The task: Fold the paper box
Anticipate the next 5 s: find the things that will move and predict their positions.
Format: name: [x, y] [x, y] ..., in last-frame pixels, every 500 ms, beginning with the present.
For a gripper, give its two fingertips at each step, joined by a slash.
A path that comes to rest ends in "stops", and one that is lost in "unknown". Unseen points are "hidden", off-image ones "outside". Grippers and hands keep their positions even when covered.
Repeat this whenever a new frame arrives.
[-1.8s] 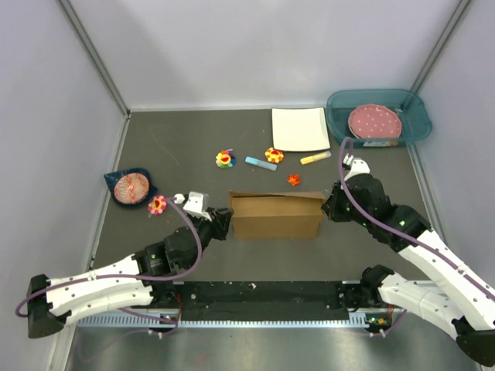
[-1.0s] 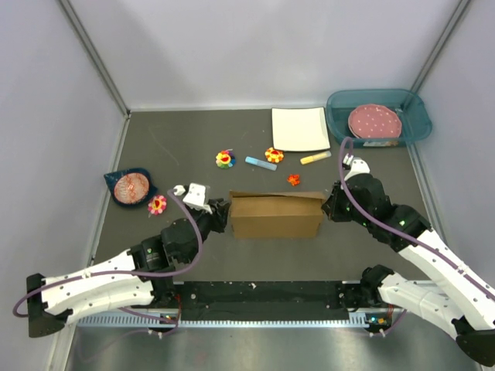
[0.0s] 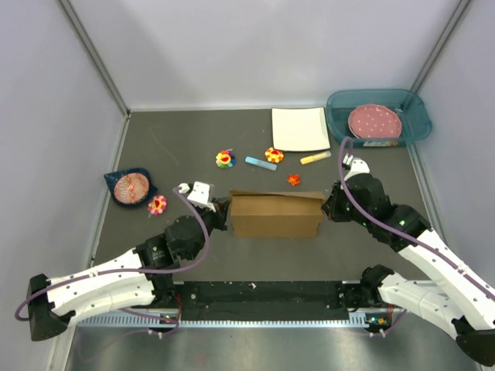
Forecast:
robot's left gripper: [230, 199]/[230, 199] [230, 205]/[230, 205] [231, 205]/[231, 205] [221, 205]/[232, 207] [227, 202]/[230, 203] [224, 198]/[231, 200] [229, 196]/[229, 196] [231, 199]/[231, 199] stops
robot's right gripper: [323, 207]/[323, 207] [323, 207]/[323, 207] [323, 207]/[323, 207] [323, 208]/[323, 208] [323, 208]/[323, 208] [323, 208]/[323, 208] [323, 208]/[323, 208] [323, 210]/[323, 210] [328, 217]/[331, 217] [326, 213]/[337, 212] [324, 207]/[333, 206]

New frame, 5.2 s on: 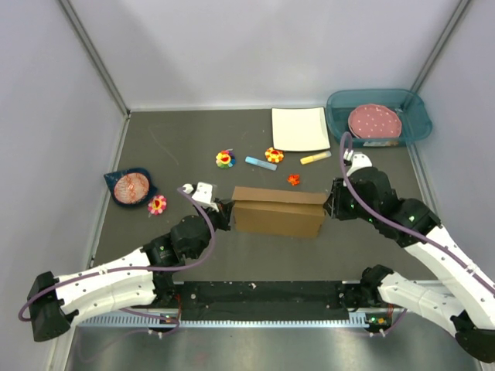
robot's left gripper: [234, 201]/[234, 201] [234, 202]/[234, 202] [234, 202]/[234, 202] [234, 202]/[234, 202] [234, 203]/[234, 203] [222, 198]/[232, 202] [223, 183]/[223, 183] [237, 197]/[237, 197] stops
robot's right gripper: [325, 205]/[330, 204] [326, 205]/[327, 205] [327, 207]/[329, 207] [326, 186]/[326, 186] [319, 201]/[319, 201] [319, 201]/[319, 201] [319, 200]/[319, 200] [319, 201]/[319, 201] [313, 196]/[313, 196] [309, 202]/[309, 202] [320, 187]/[330, 189]

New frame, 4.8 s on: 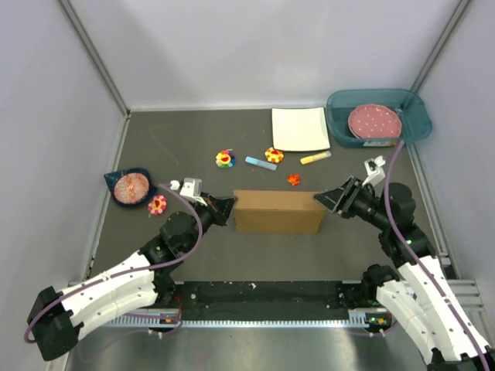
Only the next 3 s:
brown cardboard box: [279, 212] [277, 220] [273, 233] [269, 244] [268, 235] [265, 221] [265, 213]
robot's left gripper: [236, 198]/[236, 198] [235, 203]/[235, 203] [238, 240]/[241, 241] [222, 231]/[237, 236] [226, 233]/[238, 234] [221, 217]/[232, 216] [207, 199]/[226, 194]
robot's right gripper: [315, 195]/[321, 197] [319, 202]/[324, 203] [316, 229]/[326, 231] [311, 230]/[325, 236] [301, 232]/[314, 239] [294, 201]/[304, 207] [308, 180]/[323, 187]

